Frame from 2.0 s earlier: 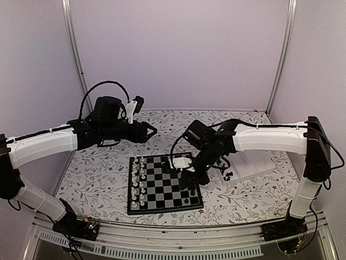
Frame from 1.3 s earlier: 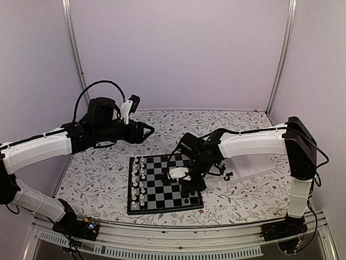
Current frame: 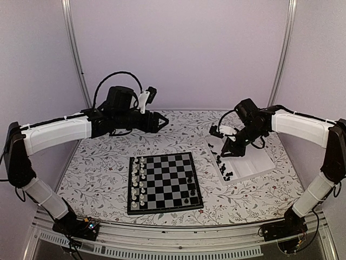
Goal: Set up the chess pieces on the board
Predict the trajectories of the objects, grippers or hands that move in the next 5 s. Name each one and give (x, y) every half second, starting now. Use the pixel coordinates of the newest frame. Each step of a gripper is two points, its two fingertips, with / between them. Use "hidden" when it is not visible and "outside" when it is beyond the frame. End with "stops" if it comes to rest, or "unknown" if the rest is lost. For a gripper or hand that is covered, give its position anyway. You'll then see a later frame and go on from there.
black pawn: (218, 162) (218, 162) (218, 162) (218, 162) (218, 162) (217, 161) (212, 160) (193, 165) (183, 176) (182, 187) (183, 187)
robot's left gripper: (158, 119)/(168, 122) (163, 120)/(174, 123) (162, 121)/(173, 125) (161, 122)/(172, 125) (161, 122)/(172, 125) (161, 123)/(172, 126) (161, 124)/(172, 127) (160, 125)/(172, 128) (147, 126)/(159, 129) (143, 127)/(155, 130) (143, 128)/(155, 131)
robot's right gripper: (221, 156)/(222, 152) (224, 159)/(224, 155) (218, 159)/(218, 155) (217, 162)/(218, 158) (217, 163)/(217, 159) (215, 162)/(215, 161) (217, 154)/(217, 153) (200, 155)/(200, 154) (180, 179)/(179, 177) (182, 185)/(182, 184) (183, 186)/(183, 185)

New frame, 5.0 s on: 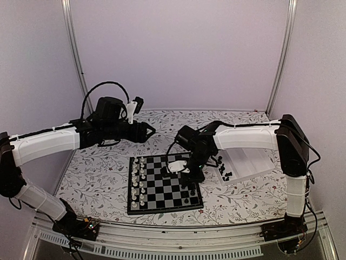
black pawn: (223, 165) (223, 165) (223, 165) (223, 165) (223, 165) (223, 165) (221, 166) (220, 165) (214, 160) (188, 168) (181, 175)
robot's right gripper: (183, 186)/(183, 185) (184, 187)/(183, 184) (186, 170)/(185, 166) (222, 156)/(222, 153) (221, 162)/(220, 158) (220, 167)/(219, 162) (219, 169)/(217, 165) (217, 168)/(217, 166) (217, 156)/(217, 155) (186, 162)/(185, 161) (181, 176)/(180, 175)

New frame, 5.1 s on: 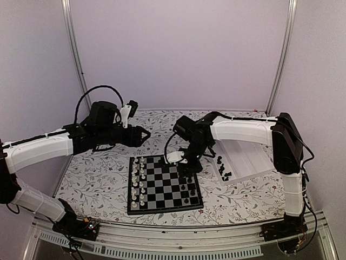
robot's left gripper: (138, 132)/(150, 135) (137, 133)/(149, 136) (138, 133)/(149, 136) (138, 134)/(150, 136) (139, 132)/(150, 135) (158, 125)/(169, 128) (175, 131)/(185, 136) (173, 133)/(183, 138) (171, 135)/(181, 139) stops
robot's right gripper: (181, 177)/(180, 176) (182, 180)/(182, 179) (183, 181)/(182, 178) (183, 181)/(182, 178) (180, 169)/(179, 164) (225, 153)/(225, 149) (227, 164)/(228, 161) (217, 153)/(218, 150) (217, 159)/(220, 155) (218, 162)/(220, 159) (221, 166)/(224, 162)

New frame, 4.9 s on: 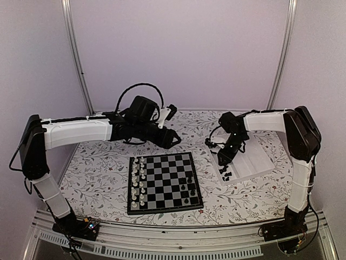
black bishop: (221, 163) (224, 166) (226, 167) (224, 164) (214, 151) (197, 151) (183, 158) (181, 160) (180, 162) stops
robot's left gripper: (170, 137)/(181, 142) (169, 138)/(179, 143) (169, 139)/(179, 144) (169, 139)/(179, 144) (170, 138)/(180, 142) (164, 129)/(174, 133) (156, 134)/(168, 138) (153, 135)/(164, 139) (155, 141)/(166, 145) (171, 147)/(179, 152) (175, 157)/(183, 161)
robot's right gripper: (220, 165)/(223, 161) (224, 168)/(226, 165) (228, 172)/(229, 170) (227, 165)/(227, 163) (216, 155)/(216, 154) (194, 147)/(194, 146) (182, 157)/(182, 156) (179, 160)/(180, 157) (190, 139)/(192, 136) (226, 112)/(232, 106) (242, 122)/(252, 112)

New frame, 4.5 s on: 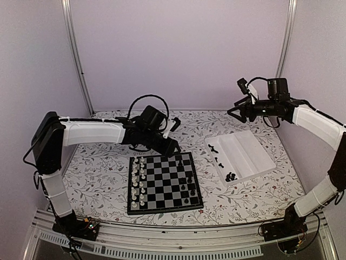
black bishop: (180, 163) (180, 163) (181, 163) (183, 161) (189, 165) stops
robot's left gripper: (171, 148)/(180, 152) (176, 157)/(184, 161) (179, 163)/(182, 165) (184, 161)/(186, 162) (189, 164)/(190, 164) (188, 166)/(189, 167) (186, 165)/(190, 168) (185, 150)/(191, 154) (184, 144)/(190, 149) (176, 141)/(182, 145) (174, 143)/(180, 147)
robot's right gripper: (228, 113)/(235, 105) (242, 123)/(252, 113) (241, 130)/(249, 119) (241, 131)/(249, 120) (240, 132)/(248, 121) (240, 133)/(248, 121) (240, 133)/(247, 122) (239, 145)/(242, 137) (237, 168)/(236, 159) (231, 178)/(229, 169) (227, 177)/(226, 171)

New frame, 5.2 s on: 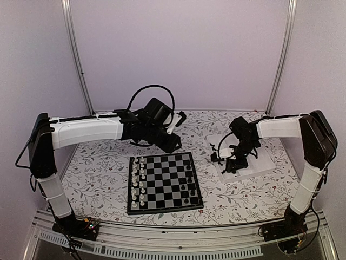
tall black chess piece: (225, 171) (226, 172) (226, 173) (225, 170) (223, 158) (220, 152) (221, 152) (222, 152) (223, 149) (224, 136) (224, 127)
robot's left gripper: (174, 143)/(181, 147) (179, 143)/(185, 147) (180, 144)/(186, 148) (183, 142)/(190, 145) (199, 142)/(205, 145) (212, 152)/(218, 156) (217, 152)/(221, 154) (220, 151)/(222, 152) (220, 149)/(222, 150) (216, 135)/(218, 136) (217, 126)/(218, 127)
robot's right gripper: (229, 171)/(228, 166) (227, 171)/(227, 167) (226, 173)/(225, 167) (227, 171)/(227, 167) (227, 159)/(226, 157) (223, 154)/(223, 152) (224, 154)/(223, 152) (224, 154)/(223, 152) (227, 143)/(227, 132) (246, 108)/(244, 111) (231, 124)/(227, 130)

